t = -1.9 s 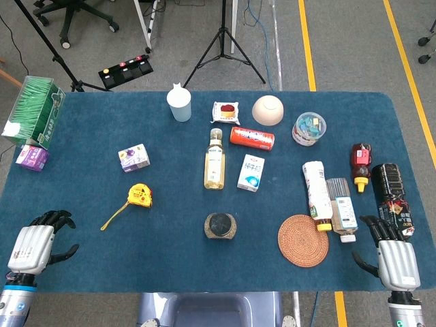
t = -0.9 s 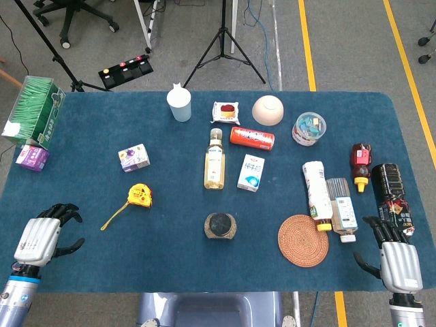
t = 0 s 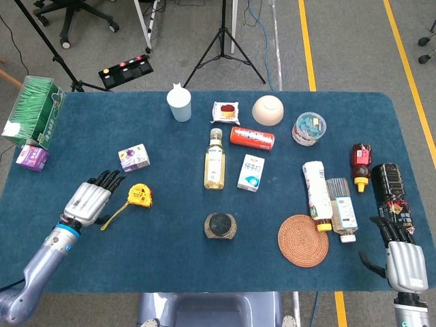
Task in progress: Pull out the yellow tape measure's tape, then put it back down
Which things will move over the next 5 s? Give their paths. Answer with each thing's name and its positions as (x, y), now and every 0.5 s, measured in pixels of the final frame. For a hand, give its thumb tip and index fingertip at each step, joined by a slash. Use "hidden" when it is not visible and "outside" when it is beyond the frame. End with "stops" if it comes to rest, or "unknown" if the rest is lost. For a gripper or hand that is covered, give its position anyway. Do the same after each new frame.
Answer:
yellow tape measure: (140, 196) (140, 196) (140, 196) (142, 195) (150, 194) (166, 193) (188, 188) (202, 182) (208, 176) (213, 175) (220, 174)
left robot hand: (110, 217)/(125, 177) (127, 209)/(143, 175) (134, 208)/(148, 179) (138, 207)/(151, 182) (146, 207)/(159, 181) (161, 204)/(180, 179) (182, 198)/(202, 173) (197, 192)/(217, 166) (202, 188)/(221, 161) (208, 187)/(226, 159) (216, 186)/(232, 158)
right robot hand: (360, 252)/(370, 218) (364, 253)/(377, 218) (367, 252)/(379, 219) (371, 253)/(383, 220) (364, 249)/(377, 215) (337, 234)/(355, 199) (301, 225)/(318, 182) (267, 217)/(282, 169) (240, 207)/(255, 162) (228, 197)/(245, 154) (225, 195)/(242, 152)

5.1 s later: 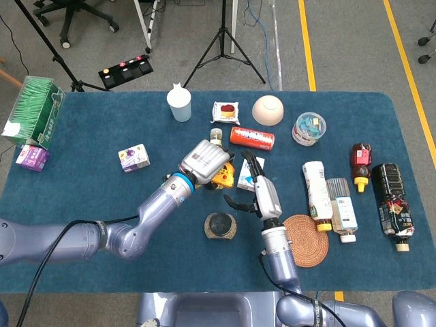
yellow tape measure: (221, 174) (223, 174) (222, 173) (219, 172) (214, 172) (211, 171) (210, 170) (211, 169) (207, 168) (200, 167) (187, 167)
left robot hand: (217, 185)/(233, 157) (219, 186)/(235, 157) (218, 187)/(232, 157) (215, 186)/(229, 157) (210, 185)/(223, 156) (207, 184)/(220, 155) (205, 183)/(218, 154) (207, 182)/(220, 153) (204, 181)/(216, 152) (196, 180)/(209, 151) (184, 179)/(195, 150)
right robot hand: (224, 195)/(242, 152) (223, 189)/(240, 149) (226, 187)/(243, 148) (228, 184)/(244, 148) (234, 180)/(248, 147) (236, 179)/(248, 152) (237, 178)/(240, 173) (240, 177)/(243, 172) (246, 175)/(249, 171) (254, 174)/(256, 170) (264, 173)/(266, 169)

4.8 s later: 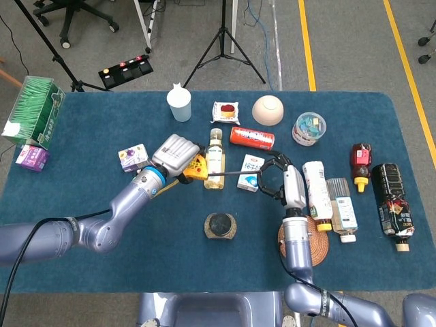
yellow tape measure: (195, 167) (175, 166) (149, 164) (125, 162) (119, 162) (138, 164) (164, 166) (176, 168) (168, 168) (143, 174) (130, 184)
left robot hand: (191, 180)/(204, 151) (172, 178)/(183, 149) (147, 177)/(155, 148) (124, 176)/(131, 147) (119, 175)/(125, 146) (136, 177)/(144, 148) (162, 179)/(171, 150) (174, 181)/(183, 151) (166, 181)/(175, 151) (142, 187)/(149, 159) (128, 196)/(136, 169)
right robot hand: (259, 173)/(261, 170) (271, 172)/(274, 168) (283, 170)/(286, 167) (292, 169)/(295, 166) (293, 169)/(296, 166) (283, 171)/(286, 168) (263, 175)/(266, 171) (246, 184)/(253, 164) (246, 196)/(264, 146) (254, 194)/(271, 146) (258, 195)/(276, 147)

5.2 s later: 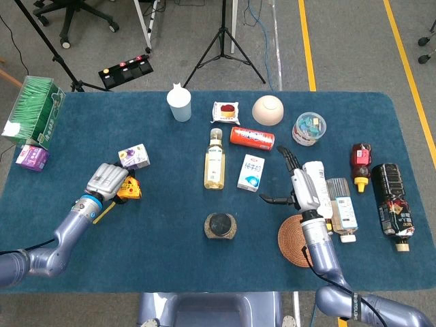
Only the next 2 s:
yellow tape measure: (129, 188) (129, 196) (131, 200) stops
left robot hand: (126, 200)/(134, 173) (124, 204)/(131, 168) (115, 198)/(118, 170) (80, 202)/(74, 185) (61, 217)/(53, 200)
right robot hand: (260, 195)/(277, 147) (267, 194)/(284, 147) (282, 195)/(293, 154) (311, 198)/(311, 176) (334, 215)/(338, 195)

